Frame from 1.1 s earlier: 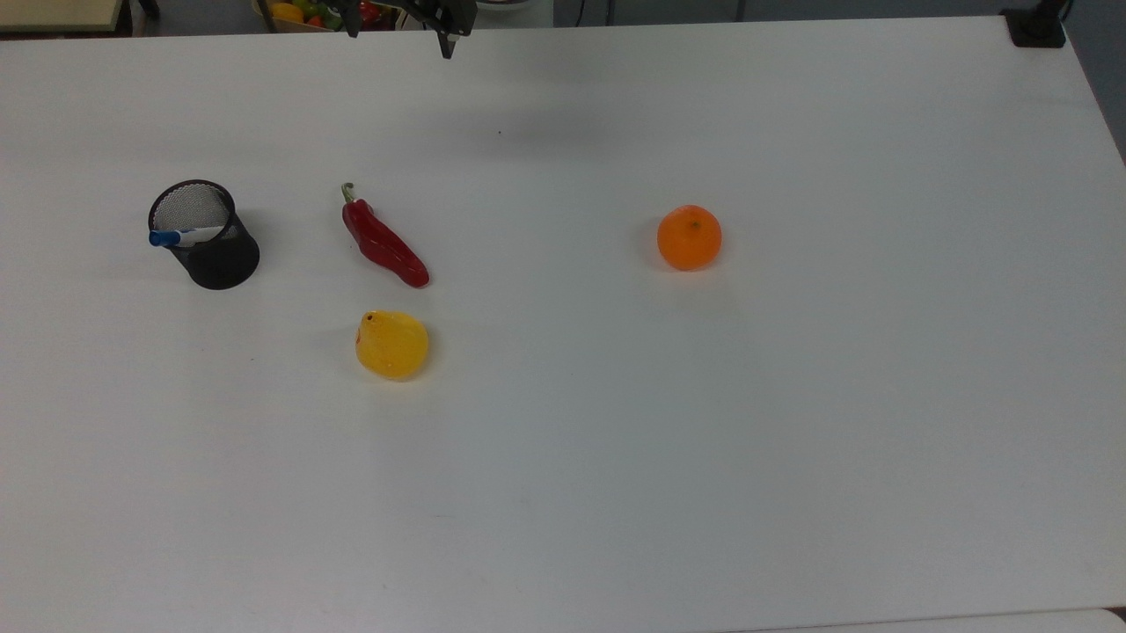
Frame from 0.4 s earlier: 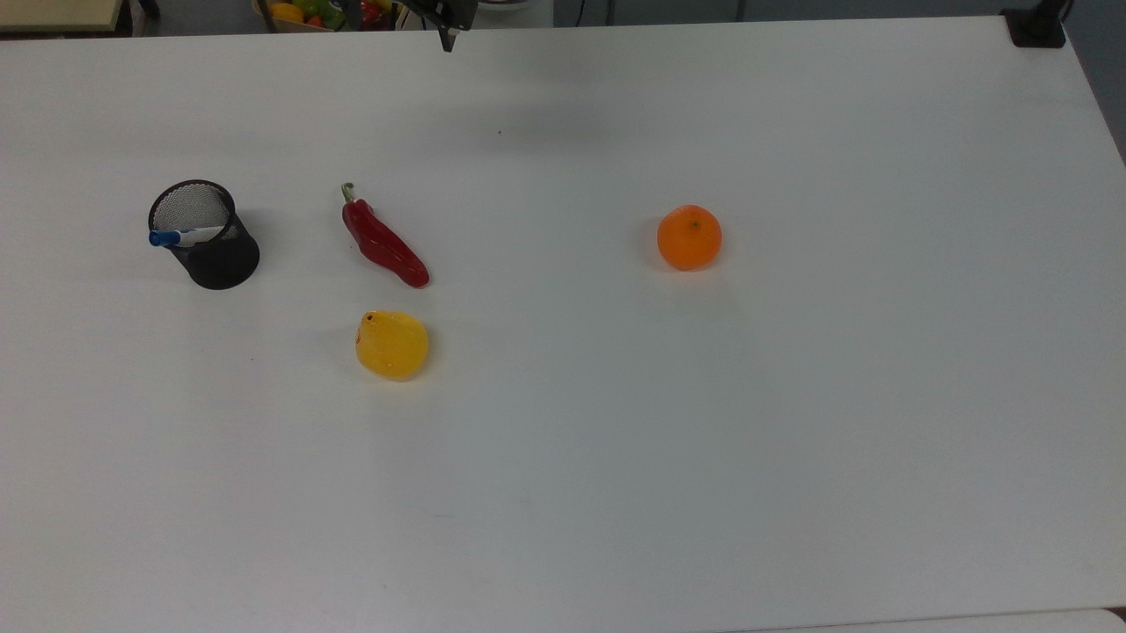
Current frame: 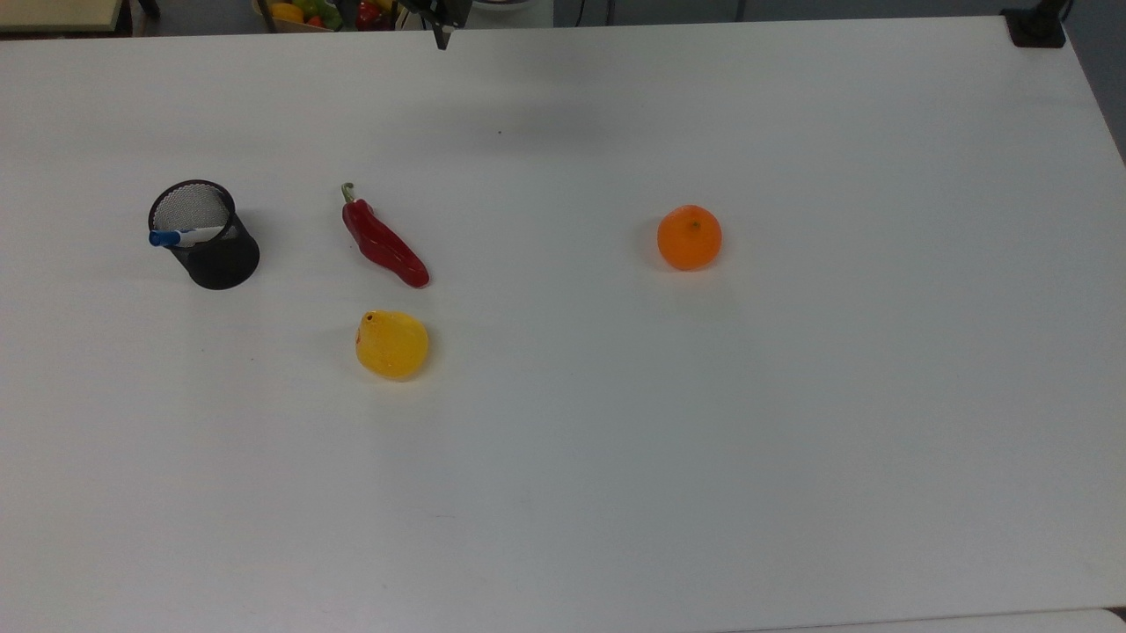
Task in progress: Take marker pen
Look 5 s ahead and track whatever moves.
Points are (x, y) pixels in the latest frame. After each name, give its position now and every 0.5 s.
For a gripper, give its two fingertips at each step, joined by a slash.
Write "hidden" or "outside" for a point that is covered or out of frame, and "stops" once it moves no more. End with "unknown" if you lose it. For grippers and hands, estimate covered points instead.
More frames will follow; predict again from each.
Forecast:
white marker pen with blue cap: (192, 236) (192, 236) (192, 236) (192, 236) (192, 236) (190, 235) (175, 227) (142, 201) (186, 158) (342, 128) (459, 153)
gripper: (355, 24)/(440, 43) (279, 34)/(362, 59) (163, 84)/(236, 119) (108, 149)/(177, 189) (120, 225)/(181, 261) (147, 250)/(165, 261) (144, 251)/(156, 258) (68, 199)/(81, 207) (110, 156)/(123, 163) (301, 145)/(315, 149) (433, 188)/(448, 190)

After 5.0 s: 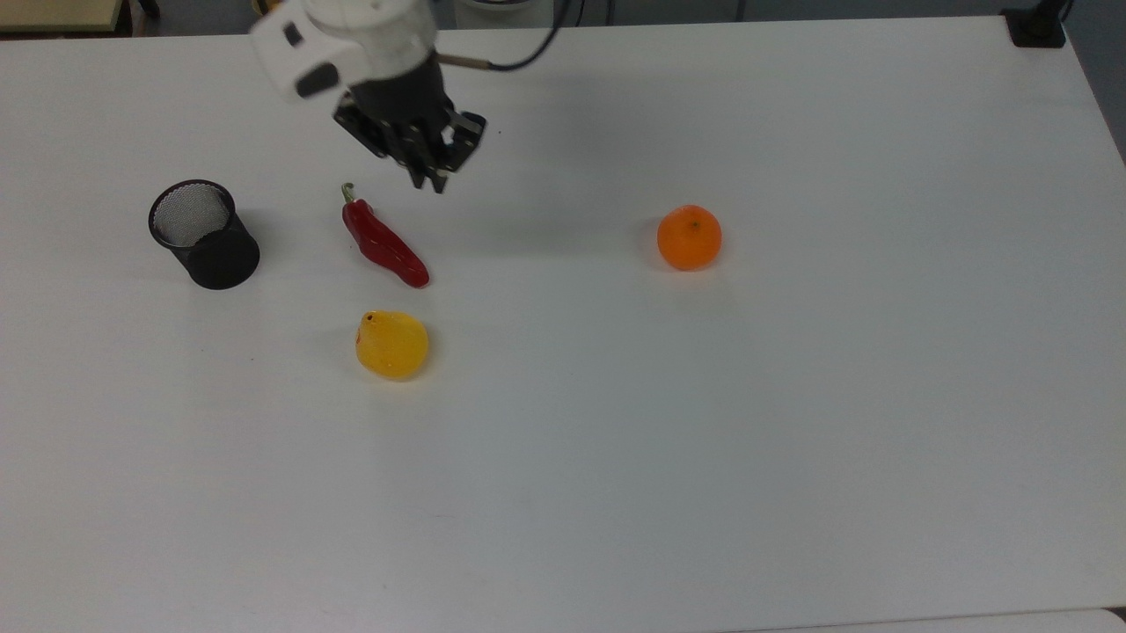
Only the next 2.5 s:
white marker pen with blue cap: (459, 153) hidden hidden (530, 222) stops
gripper: (422, 182)/(437, 185) (498, 224)/(513, 225) (520, 256)/(533, 258) (508, 264)/(548, 270) (474, 253)/(551, 265) (417, 186)/(500, 203)

